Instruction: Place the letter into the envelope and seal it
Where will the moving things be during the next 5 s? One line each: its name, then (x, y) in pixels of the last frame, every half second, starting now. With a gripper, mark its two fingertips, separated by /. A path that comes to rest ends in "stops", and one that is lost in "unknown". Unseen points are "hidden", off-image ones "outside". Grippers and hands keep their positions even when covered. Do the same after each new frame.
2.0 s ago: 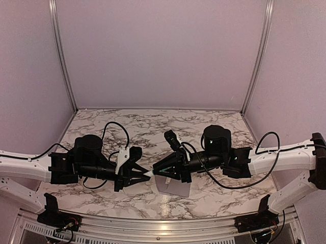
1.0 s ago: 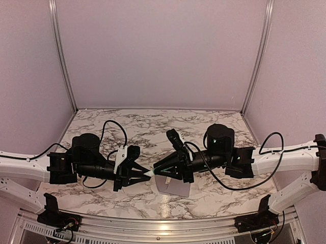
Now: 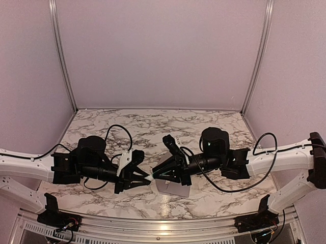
green and white glue stick: (161, 173) (160, 170) (160, 167) (157, 169) (158, 171) (162, 168) (162, 172) (161, 175) (167, 150) (175, 141) (182, 141)
white glue stick cap: (149, 178) (148, 174) (148, 170) (147, 171) (147, 174) (151, 170) (151, 175) (152, 180) (156, 152) (162, 142) (168, 143)
robot's left gripper: (150, 178)/(150, 182) (149, 174)/(149, 177) (148, 170)/(149, 174) (147, 172)/(149, 175) (147, 176)/(148, 179) (152, 170)/(153, 174) (153, 170)/(153, 174) (153, 181)/(153, 185) (157, 151)/(158, 155) (164, 140)/(165, 145) (169, 140)/(170, 145)
robot's right gripper: (154, 175)/(154, 173) (154, 170)/(155, 167) (154, 166)/(154, 164) (149, 170)/(150, 169) (149, 174)/(150, 172) (155, 169)/(155, 167) (155, 170)/(155, 168) (155, 181)/(154, 178) (159, 149)/(160, 148) (169, 137)/(169, 136) (176, 137)/(176, 136)

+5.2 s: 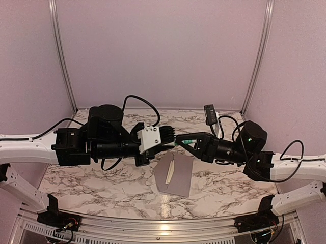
green and white glue stick: (184, 142) (201, 128) (199, 130) (194, 140) (192, 147) (190, 150) (186, 154) (179, 159) (177, 167) (176, 168) (175, 166)
white glue stick cap: (171, 143) (160, 147) (148, 158) (140, 174) (137, 185) (136, 187) hidden (136, 187) (136, 187) hidden hidden
robot's left gripper: (170, 140)/(171, 145) (164, 143)/(164, 148) (150, 157)/(151, 162) (139, 171)/(141, 174) (136, 183)/(139, 186) (133, 173)/(145, 184) (143, 164)/(151, 181) (156, 168)/(161, 173) (165, 174)/(167, 175) (174, 178)/(176, 180) (168, 178)/(169, 178)
robot's right gripper: (178, 138)/(178, 137) (197, 123)/(197, 123) (195, 125)/(196, 124) (190, 135)/(191, 135) (184, 146)/(186, 145) (184, 147)/(186, 146) (178, 155)/(179, 154) (173, 157)/(175, 156) (174, 168)/(176, 167) stops

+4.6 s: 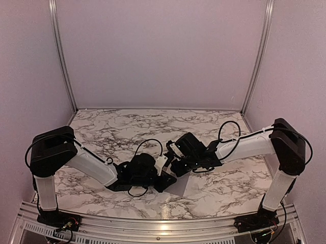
grey envelope: (173, 174) (172, 173) (171, 172) (171, 172) (171, 172) (172, 172) (172, 172) (170, 170) (169, 171) (167, 172) (166, 172)
folded cream letter: (169, 172) (167, 171) (166, 170) (166, 170) (166, 170) (167, 171) (167, 171) (164, 169) stops
robot's left gripper: (174, 179)/(175, 180) (168, 178)/(170, 179) (168, 178)/(170, 179) (167, 177)/(169, 178) (169, 179)/(171, 180) (169, 179)/(171, 180) (169, 179)/(171, 180) (168, 177)/(169, 178) (168, 178)/(170, 179) (160, 178)/(162, 179) (159, 178)/(161, 179)
robot's right gripper: (172, 169)/(174, 168) (172, 169)/(173, 168) (171, 166)/(172, 166) (170, 165)/(172, 164) (166, 172)/(168, 171) (170, 164)/(172, 163) (168, 170)/(170, 169) (167, 166)/(169, 165) (170, 161)/(172, 160) (171, 166)/(173, 165) (168, 168)/(170, 167)

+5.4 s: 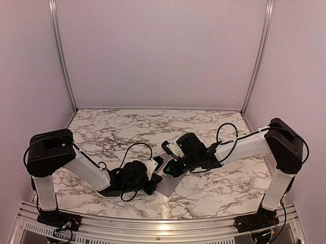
green and white glue stick: (169, 170) (169, 166) (168, 164) (167, 169) (167, 166) (167, 160) (168, 154) (167, 158) (169, 162) stops
white glue stick cap: hidden hidden hidden hidden hidden hidden (136, 187) (136, 187) (136, 187) (139, 182) (143, 175)
robot's left gripper: (159, 178)/(161, 179) (159, 178)/(161, 179) (159, 178)/(161, 179) (159, 179)/(160, 180) (158, 179)/(159, 180) (157, 179)/(158, 181) (153, 162)/(162, 169) (125, 180)/(134, 186) (131, 182)/(137, 187) (134, 184)/(136, 187) (138, 177)/(141, 179)
robot's right gripper: (164, 171)/(166, 170) (164, 168)/(166, 167) (165, 163)/(166, 162) (162, 172)/(164, 171) (165, 166)/(166, 165) (163, 164)/(164, 163) (164, 153)/(165, 153) (160, 157)/(161, 156) (162, 163)/(163, 162) (163, 163)/(164, 162) (160, 163)/(161, 162)

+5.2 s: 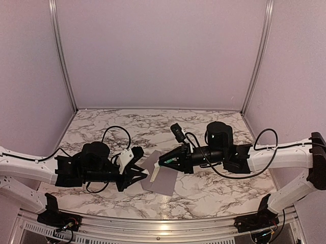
green and white glue stick: (167, 162) (167, 166) (165, 168) (164, 170) (163, 171) (159, 169) (154, 168) (151, 166) (164, 158) hidden hidden
white glue stick cap: (145, 172) (149, 172) (150, 173) (151, 175) (150, 175) (149, 172) (144, 172) (140, 168) (154, 160) hidden hidden
robot's left gripper: (144, 172)/(145, 175) (149, 172)/(150, 176) (150, 172)/(151, 177) (151, 176)/(151, 180) (150, 175)/(151, 179) (149, 173)/(150, 177) (144, 172)/(145, 176) (141, 171)/(142, 175) (152, 150)/(158, 169) (144, 147)/(154, 166) (136, 150)/(149, 162)
robot's right gripper: (160, 162)/(160, 161) (161, 167)/(160, 166) (158, 170)/(158, 169) (157, 172)/(157, 170) (155, 171)/(155, 169) (152, 170)/(153, 169) (146, 170)/(147, 169) (142, 168)/(143, 168) (155, 156)/(156, 156) (193, 150)/(195, 150) (196, 157)/(204, 154)

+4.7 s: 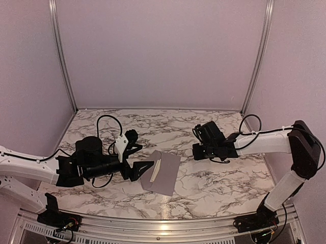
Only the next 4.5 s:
grey envelope: (160, 173) (160, 173) (160, 173) (160, 173) (160, 173) (164, 173) (170, 172) (171, 172) (173, 175) (175, 179)
folded cream letter: (156, 171) (156, 171) (156, 171) (156, 171) (156, 171) (159, 171) (163, 172) (164, 172) (168, 173) (172, 173)
robot's left gripper: (141, 147)/(153, 163) (134, 152)/(148, 162) (127, 155)/(139, 159) (127, 157)/(133, 158) (134, 161)/(139, 162) (139, 165)/(144, 166) (149, 162)/(153, 163) (158, 165)/(161, 165) (160, 164)/(163, 164) (163, 164)/(166, 165)
robot's right gripper: (196, 151)/(198, 151) (196, 157)/(207, 154) (194, 149)/(206, 146) (175, 163)/(175, 163) (162, 167)/(162, 167) (162, 168)/(162, 168) (162, 167)/(162, 167) (161, 167)/(161, 167) (165, 165)/(165, 165) (169, 157)/(170, 156)

